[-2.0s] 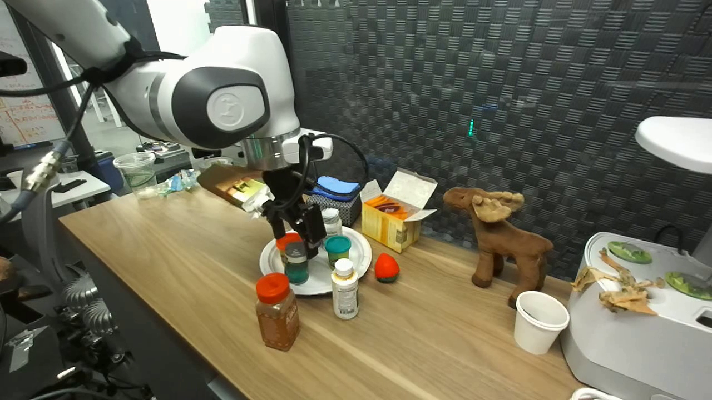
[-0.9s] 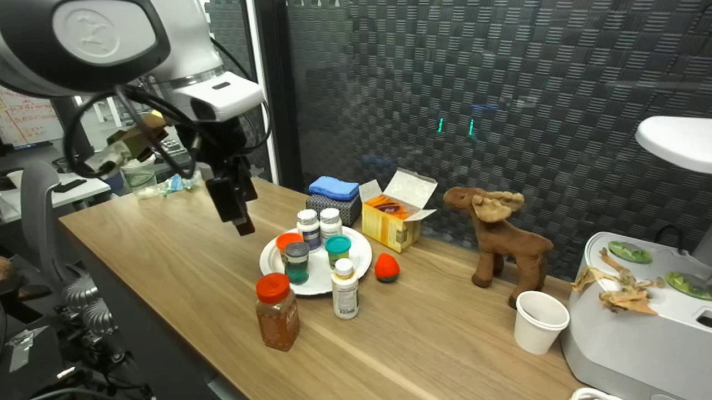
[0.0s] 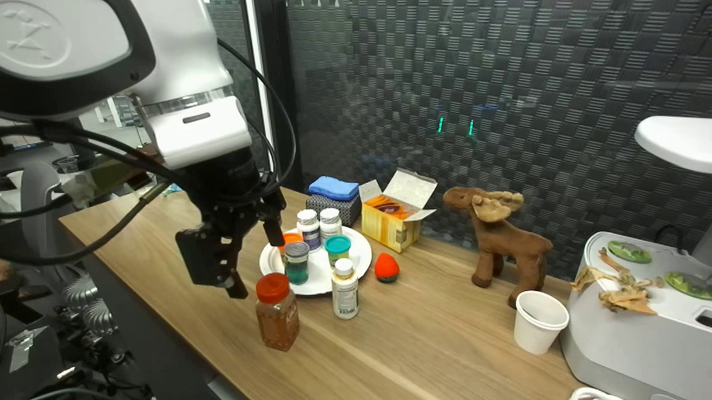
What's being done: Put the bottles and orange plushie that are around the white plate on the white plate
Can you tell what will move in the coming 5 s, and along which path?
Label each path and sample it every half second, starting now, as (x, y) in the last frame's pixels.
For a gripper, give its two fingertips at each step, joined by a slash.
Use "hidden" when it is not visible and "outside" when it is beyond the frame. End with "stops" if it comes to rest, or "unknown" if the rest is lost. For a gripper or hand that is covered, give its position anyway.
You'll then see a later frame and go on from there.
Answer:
spice jar with red lid: (277, 312) (277, 312) (277, 312) (278, 310) (280, 307) (285, 280) (305, 230) (317, 207) (316, 204) (314, 207) (313, 215)
gripper: (242, 294)/(277, 247) (238, 318)/(275, 270) (256, 315)/(289, 269) (257, 317)/(286, 274) (262, 307)/(278, 284) (271, 281)/(283, 260) (292, 220)/(296, 205) (306, 199)/(305, 187) (308, 201)/(304, 189) (305, 200)/(301, 188) (304, 211)/(301, 199)

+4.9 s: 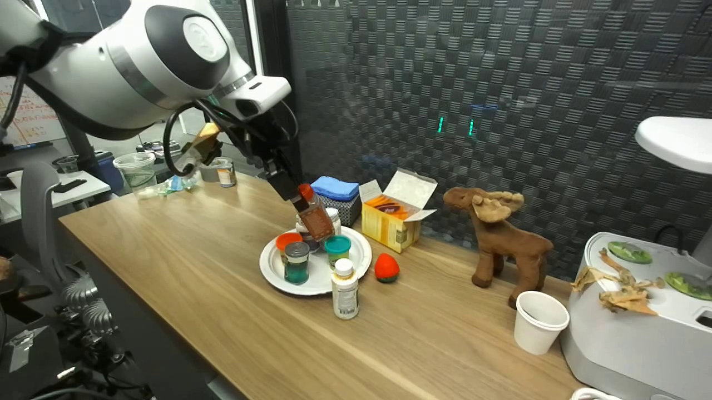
spice jar with red lid: (313, 212) (313, 217) (313, 216) (310, 217) (307, 221) (308, 230) (310, 232) (312, 233) stops
gripper: (304, 208)/(301, 196) (304, 213)/(301, 201) (305, 210)/(303, 199) (302, 210)/(299, 199) (296, 213)/(293, 203) (301, 225)/(298, 214) (304, 227)/(302, 216) (305, 229)/(302, 217) (306, 228)/(302, 213) (304, 195)/(299, 176) (292, 191)/(291, 168)

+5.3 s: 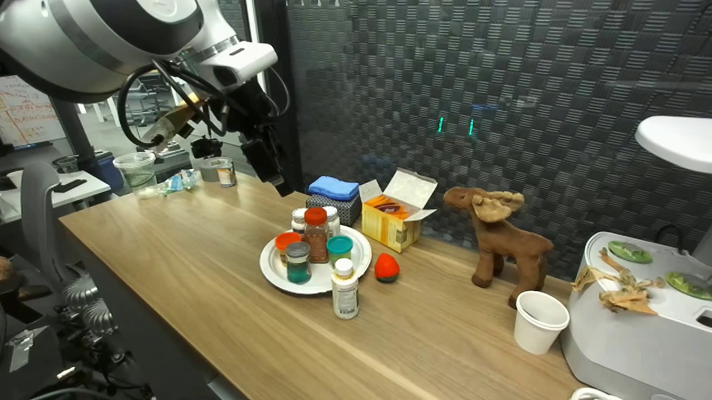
white supplement bottle: (345, 289) (345, 289) (345, 289) (345, 289) (345, 289) (345, 289) (344, 285) (335, 261) (326, 248) (317, 247) (321, 253)
gripper: (289, 192)/(288, 169) (303, 210)/(304, 183) (330, 235)/(334, 206) (341, 260)/(344, 230) (343, 276)/(349, 243) (344, 277)/(349, 256) (343, 273)/(346, 262) (336, 239)/(338, 230) (321, 234)/(323, 226) (316, 232)/(318, 223) (319, 240)/(320, 231)

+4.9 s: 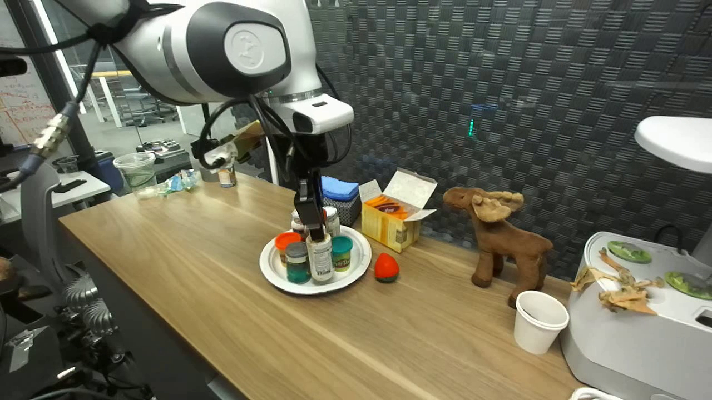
orange-red strawberry plushie: (386, 268) (386, 268) (386, 268) (386, 268) (386, 268) (386, 268) (386, 268) (386, 268) (387, 267) (380, 267) (360, 266)
gripper: (319, 238)/(320, 229) (327, 242)/(328, 233) (332, 236)/(332, 227) (331, 239)/(331, 231) (338, 236)/(337, 218) (373, 234)/(371, 206) (383, 268)/(383, 237) (381, 278)/(384, 247) (383, 284)/(386, 258) (385, 279)/(387, 263) (386, 269)/(390, 251)

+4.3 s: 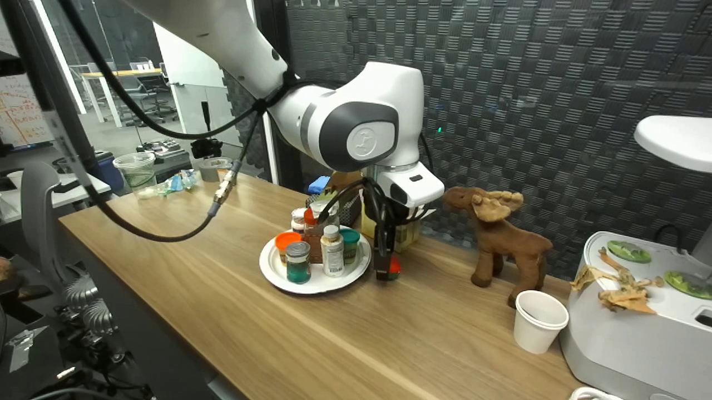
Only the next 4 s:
orange-red strawberry plushie: (387, 267) (367, 266) (347, 266) (327, 266) (313, 266) (308, 266) (314, 269) stops
gripper: (382, 280)/(385, 264) (392, 273)/(396, 255) (362, 275)/(368, 254) (324, 282)/(321, 260) (307, 278)/(298, 259) (307, 274)/(297, 254) (314, 273)/(300, 248) (319, 274)/(296, 238) (305, 254)/(279, 224)

